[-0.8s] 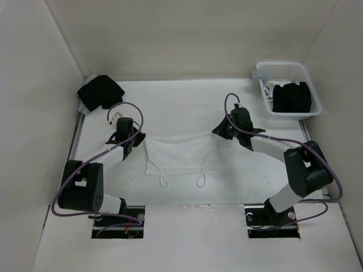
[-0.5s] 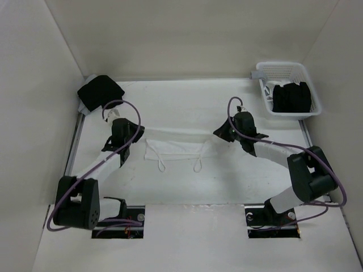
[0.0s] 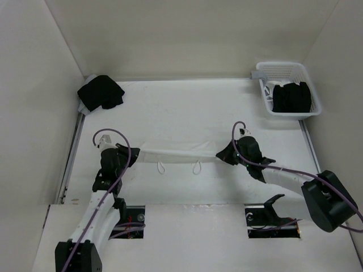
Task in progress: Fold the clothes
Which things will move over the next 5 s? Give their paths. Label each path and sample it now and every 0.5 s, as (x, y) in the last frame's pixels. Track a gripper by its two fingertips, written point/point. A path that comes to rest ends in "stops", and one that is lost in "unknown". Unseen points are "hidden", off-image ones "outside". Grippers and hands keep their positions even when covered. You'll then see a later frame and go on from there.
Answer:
white tank top: (179, 153) (183, 156) (183, 156) (183, 156) (183, 156) (184, 156) (193, 156) (191, 156) stops
robot's left gripper: (137, 149)/(138, 149) (136, 161)/(138, 159) (159, 149)/(162, 147) (147, 151)/(150, 149) (148, 143)/(151, 141) (149, 140)/(152, 137) (157, 143)/(160, 140) (157, 142)/(161, 140) (154, 139)/(157, 137) (185, 149)/(189, 147) (173, 155)/(177, 153)
robot's right gripper: (216, 155)/(216, 155) (217, 161)/(221, 162) (208, 146)/(208, 146) (217, 148)/(217, 148) (216, 151)/(222, 155) (215, 156)/(215, 156) (221, 143)/(221, 143) (193, 142)/(193, 142) (173, 148)/(178, 150) (201, 145)/(201, 145) (199, 148)/(199, 148)

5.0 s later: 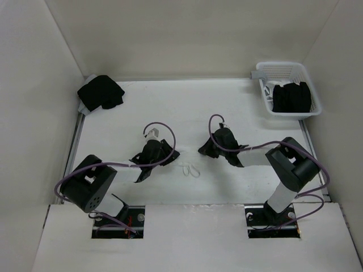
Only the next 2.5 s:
robot's left gripper: (175, 155)/(179, 153) (169, 152)/(174, 150) (184, 147)/(186, 146) (178, 146)/(182, 144) (166, 137)/(171, 135) (134, 148)/(143, 143)
robot's right gripper: (199, 150)/(199, 150) (199, 145)/(201, 145) (201, 150)/(201, 150) (204, 160)/(204, 160) (211, 140)/(215, 141) (229, 135)/(238, 138)

